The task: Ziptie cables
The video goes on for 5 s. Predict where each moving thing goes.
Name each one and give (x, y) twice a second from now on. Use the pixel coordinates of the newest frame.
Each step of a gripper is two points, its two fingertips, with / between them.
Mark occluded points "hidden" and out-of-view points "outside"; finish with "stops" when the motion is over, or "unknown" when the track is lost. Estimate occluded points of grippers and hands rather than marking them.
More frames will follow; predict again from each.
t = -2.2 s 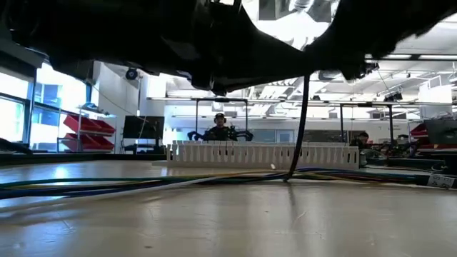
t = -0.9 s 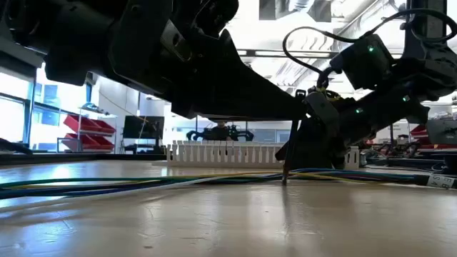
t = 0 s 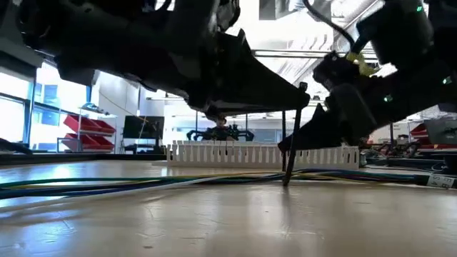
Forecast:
black zip tie: (291, 140) (289, 130) (284, 131) (280, 133) stops
left gripper: (310, 100)/(306, 96) (301, 77)/(297, 74) (290, 80)/(287, 76) (281, 89)/(278, 85) (281, 91)/(278, 87) (280, 89)/(277, 85) (280, 87)/(277, 84) (279, 86)/(276, 83) (278, 87)/(275, 84) stops
right gripper: (281, 149)/(278, 145) (284, 135)/(281, 130) (276, 133)/(274, 128) (275, 123)/(273, 119) (274, 130)/(272, 126) stops

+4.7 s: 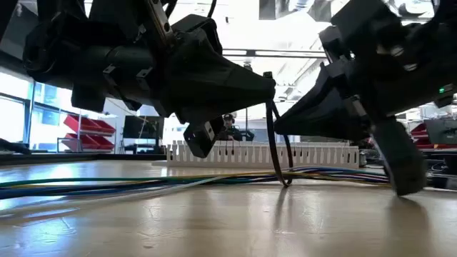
black zip tie: (277, 133) (278, 132) (278, 132) (281, 130) (285, 132) (286, 131) (286, 128) (284, 127) (287, 129) (296, 135) (319, 142)
left gripper: (275, 86)/(272, 83) (275, 85)/(272, 82) (275, 85)/(272, 82) (275, 85)/(272, 82) (275, 85)/(272, 82) (275, 84)/(272, 82) (275, 85)/(272, 82) (276, 88)/(273, 85) (276, 91)/(274, 88) (286, 103)/(284, 98) (312, 124)/(309, 118)
right gripper: (276, 130)/(273, 125) (278, 130)/(276, 124) (276, 130)/(274, 124) (281, 123)/(279, 117) (279, 126)/(277, 120) (275, 121)/(273, 115) (269, 107)/(266, 100) (265, 94)/(263, 88) (268, 90)/(268, 80) (305, 63)/(307, 40) (339, 42)/(344, 25)

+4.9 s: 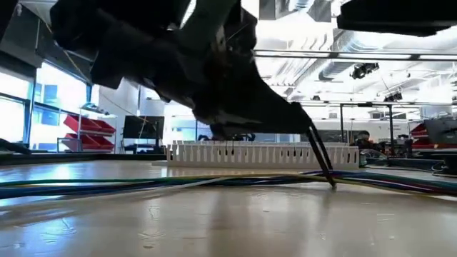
black zip tie: (317, 144) (328, 136) (328, 140) (328, 144) (329, 145) (330, 141) (330, 136) (338, 136) (348, 135) (360, 137) (372, 139)
left gripper: (311, 126)/(308, 121) (316, 114)/(313, 110) (318, 110)/(315, 105) (320, 105)/(317, 101) (322, 99)/(319, 95) (324, 92)/(321, 88) (327, 86)/(324, 81) (327, 89)/(325, 84) stops
right gripper: (337, 24)/(341, 9) (348, 115)/(356, 91) (364, 123)/(365, 105) (380, 131)/(374, 119) (380, 137)/(372, 129) (357, 141)/(351, 134) (334, 144)/(330, 139) (326, 139)/(324, 133) (328, 131)/(325, 125) (342, 130)/(340, 123) (356, 129)/(353, 123)

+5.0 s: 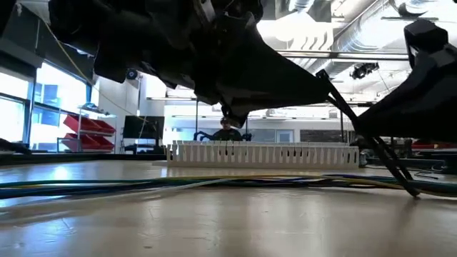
black zip tie: (372, 139) (374, 136) (376, 133) (375, 133) (373, 133) (381, 147) (381, 151) (377, 150) (374, 154) (375, 156) (378, 156)
left gripper: (331, 89)/(328, 85) (331, 88)/(328, 84) (331, 88)/(328, 84) (331, 88)/(328, 84) (331, 88)/(328, 84) (331, 84)/(327, 90) (330, 86)/(326, 97) (329, 101)/(325, 109) (332, 108)/(328, 113) (337, 95)/(333, 102) (338, 94)/(332, 103)
right gripper: (356, 129)/(353, 123) (361, 124)/(359, 118) (364, 120)/(361, 114) (358, 121)/(356, 114) (357, 124)/(355, 117) (349, 122)/(347, 115) (343, 113)/(340, 107) (338, 108)/(335, 102) (334, 113)/(332, 108) (338, 114)/(336, 109) (343, 116)/(341, 111)

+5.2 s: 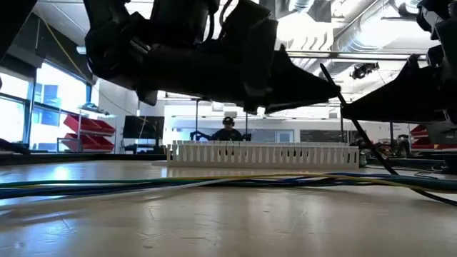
black zip tie: (378, 156) (380, 155) (384, 154) (385, 153) (382, 153) (373, 153) (369, 159) (372, 161) (376, 162) stops
left gripper: (341, 88)/(328, 101) (362, 103)/(350, 113) (366, 99)/(355, 109) (370, 94)/(362, 104) (369, 91)/(366, 97) (372, 88)/(369, 94) (370, 94)/(369, 101) (367, 103)/(366, 109) (364, 110)/(362, 115) (362, 113)/(359, 118) (360, 115)/(357, 120)
right gripper: (343, 116)/(341, 111) (346, 113)/(344, 108) (351, 109)/(349, 104) (353, 109)/(351, 104) (356, 111)/(353, 106) (353, 114)/(351, 108) (350, 124)/(347, 118) outside outside outside outside

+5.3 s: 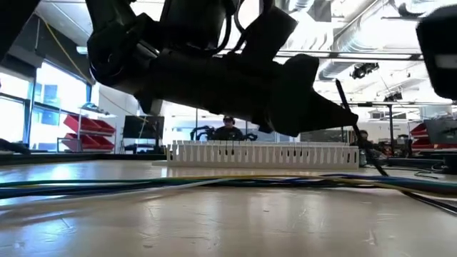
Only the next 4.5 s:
black zip tie: (378, 164) (412, 170) (438, 163) (436, 114) hidden hidden hidden (345, 95) (311, 110) (285, 128)
bundle of multicoloured cables: (231, 182) (231, 182) (231, 183) (231, 183) (231, 183) (231, 183) (231, 183) (230, 182) (229, 167) (228, 166)
left gripper: (358, 116)/(356, 121) (358, 95)/(355, 100) (359, 84)/(356, 89) (353, 106)/(350, 111) (305, 108)/(303, 113) (275, 136)/(276, 137) (245, 164)/(250, 161) (223, 186)/(230, 180) (235, 151)/(242, 145) (238, 142)/(244, 136)
right gripper: outside outside (409, 169)/(399, 157) (395, 133)/(391, 124) outside outside outside outside (320, 16)/(331, 10) (285, 57)/(296, 55)

